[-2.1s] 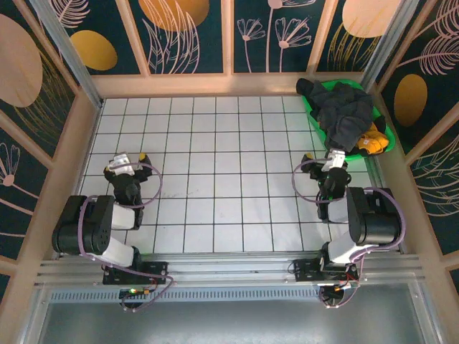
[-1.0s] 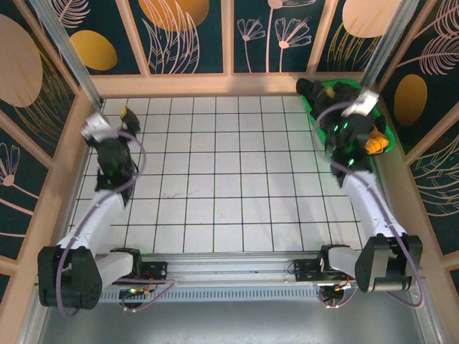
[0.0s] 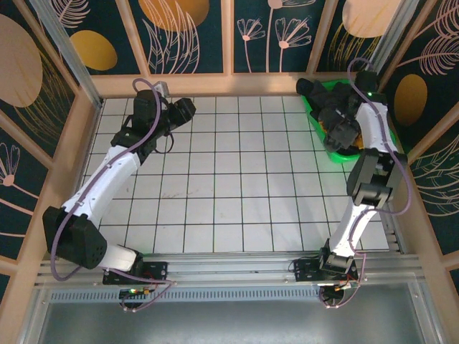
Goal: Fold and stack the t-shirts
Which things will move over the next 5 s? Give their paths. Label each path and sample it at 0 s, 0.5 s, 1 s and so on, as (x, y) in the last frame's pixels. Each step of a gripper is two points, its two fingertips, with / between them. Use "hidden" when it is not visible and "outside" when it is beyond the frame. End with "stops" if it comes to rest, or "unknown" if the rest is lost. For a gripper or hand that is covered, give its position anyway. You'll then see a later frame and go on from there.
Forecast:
dark grey t-shirt: (344, 118) (298, 106) (256, 115) (217, 154) (202, 170) (202, 170) (202, 167) (204, 162) (204, 162) (204, 162) (200, 132)
robot's left gripper: (181, 110)/(192, 104) (174, 109)/(184, 103) (153, 113)/(169, 103) (174, 155)/(188, 149) (177, 201)/(193, 196) (189, 202)/(208, 202) (173, 186)/(173, 186) (131, 160)/(131, 159) (132, 162)/(133, 162) (140, 159)/(141, 159) (127, 110)/(128, 109)
robot's right gripper: (346, 115)/(346, 115) (338, 40)/(339, 41) (199, 107)/(214, 106) (250, 134)/(261, 137) (263, 147)/(274, 150) (269, 145)/(281, 149) (272, 148)/(283, 152) (263, 154)/(274, 159) (248, 174)/(263, 176) (258, 174)/(258, 174) (293, 96)/(293, 96)

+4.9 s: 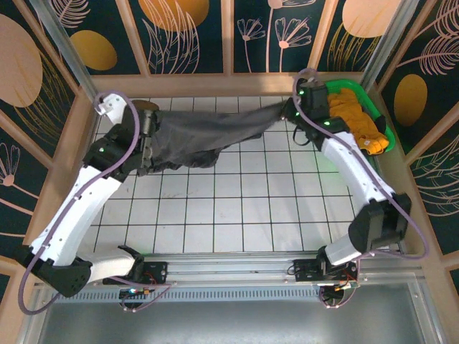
dark grey t-shirt: (199, 135) (201, 120) (220, 135) (214, 155) (213, 159) (216, 159) (222, 159) (227, 160) (229, 160) (229, 160) (229, 146)
robot's left gripper: (133, 117)/(133, 117) (81, 93)/(81, 92) (127, 64)/(127, 64) (138, 123)/(154, 113) (135, 164)/(148, 154) (136, 160)/(148, 150) (142, 181)/(152, 174) (154, 188)/(163, 181) (162, 195)/(170, 189) (160, 201)/(167, 196) (164, 200)/(170, 196)
robot's right gripper: (287, 108)/(287, 108) (324, 80)/(325, 81) (314, 66)/(315, 66) (286, 110)/(297, 117) (278, 191)/(290, 194) (286, 194)/(286, 194) (312, 177)/(312, 177) stops

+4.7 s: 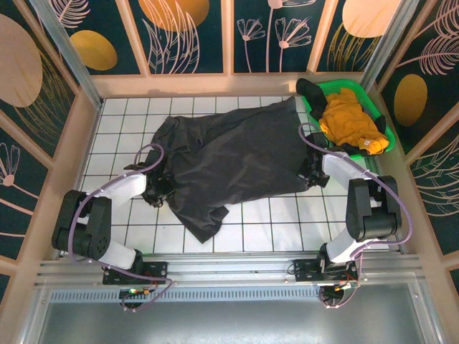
dark grey t-shirt: (229, 160) (228, 136) (227, 113) (217, 112) (208, 124) (209, 135) (209, 145) (209, 147) stops
robot's left gripper: (161, 201)/(170, 195) (168, 196)/(168, 196) (143, 114)/(143, 114) (80, 60)/(80, 60) (92, 41)/(92, 41) (67, 27)/(67, 27) (115, 172)/(123, 159) (163, 197)/(170, 193) (188, 231)/(202, 231) (166, 226)/(166, 226) (142, 216)/(143, 216)
robot's right gripper: (310, 180)/(310, 180) (309, 180)/(310, 180) (310, 113)/(311, 113) (348, 65)/(348, 66) (325, 46)/(325, 46) (325, 38)/(326, 38) (304, 151)/(313, 161) (299, 165)/(310, 174) (288, 159)/(300, 166) (297, 157)/(309, 165) (293, 173)/(302, 178)

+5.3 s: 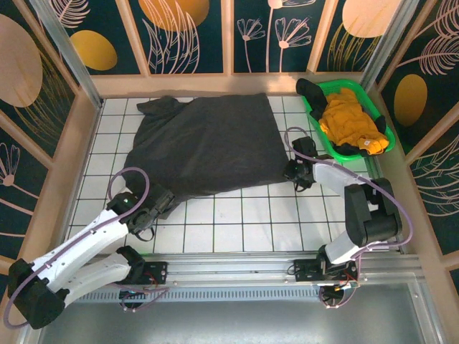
dark grey t-shirt: (207, 150) (207, 150) (215, 161) (219, 161) (220, 152) (220, 149) (220, 148) (220, 148) (220, 149) (217, 162) (216, 165)
robot's left gripper: (142, 216)/(142, 215) (143, 213)/(144, 212) (146, 216)/(146, 215) (151, 200)/(151, 200) (151, 157)/(152, 156) (151, 142)/(152, 142) (142, 139)/(161, 133) (143, 176)/(149, 172) (137, 181)/(143, 178) (130, 203)/(136, 199) (141, 178)/(151, 166)
robot's right gripper: (288, 175)/(298, 179) (292, 178)/(293, 178) (310, 210)/(310, 210) (308, 198)/(309, 198) (307, 172)/(308, 172) (304, 163)/(304, 163) (298, 155)/(308, 162) (300, 174)/(306, 177) (298, 181)/(303, 183) (301, 200)/(307, 204) (265, 159)/(277, 166)

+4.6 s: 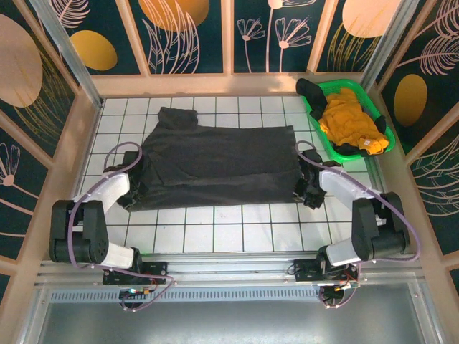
dark grey t-shirt: (217, 165) (216, 165) (216, 165) (216, 165) (216, 165) (216, 165) (216, 165) (215, 169) (211, 182) stops
robot's left gripper: (127, 203)/(134, 197) (148, 180)/(158, 168) (160, 192)/(166, 180) (167, 178)/(167, 178) (188, 151)/(189, 150) (188, 157)/(199, 152) (157, 176)/(162, 172) (149, 194)/(153, 190) (135, 205)/(141, 199) (147, 123)/(156, 117) (153, 119)/(164, 115)
robot's right gripper: (299, 199)/(307, 204) (257, 154)/(269, 160) (245, 149)/(256, 155) (245, 149)/(255, 155) (246, 148)/(257, 154) (248, 151)/(258, 157) (278, 181)/(285, 185) (283, 192)/(289, 195) (280, 209)/(291, 214) (267, 127)/(278, 133) (265, 122)/(276, 128)

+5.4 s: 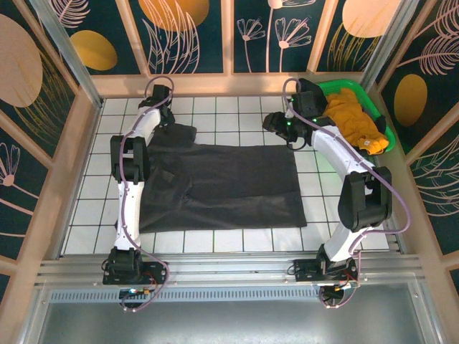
dark grey t-shirt: (210, 184) (210, 184) (210, 184) (210, 184) (210, 184) (210, 188) (210, 199) stops
robot's left gripper: (155, 125)/(166, 121) (163, 123)/(164, 122) (168, 108)/(168, 108) (169, 114)/(170, 113) (169, 116)/(170, 115) (162, 127)/(162, 127) (140, 177)/(140, 176) (133, 198)/(134, 198) (132, 213)/(133, 213) (131, 216)/(133, 215) (132, 192)/(138, 184)
robot's right gripper: (266, 125)/(277, 131) (272, 130)/(282, 136) (288, 143)/(297, 148) (287, 141)/(295, 146) (291, 145)/(291, 145) (292, 143)/(292, 143) (298, 170)/(298, 170) (299, 176)/(299, 176) (298, 182)/(305, 186) (295, 176)/(297, 177) (296, 189)/(296, 189)

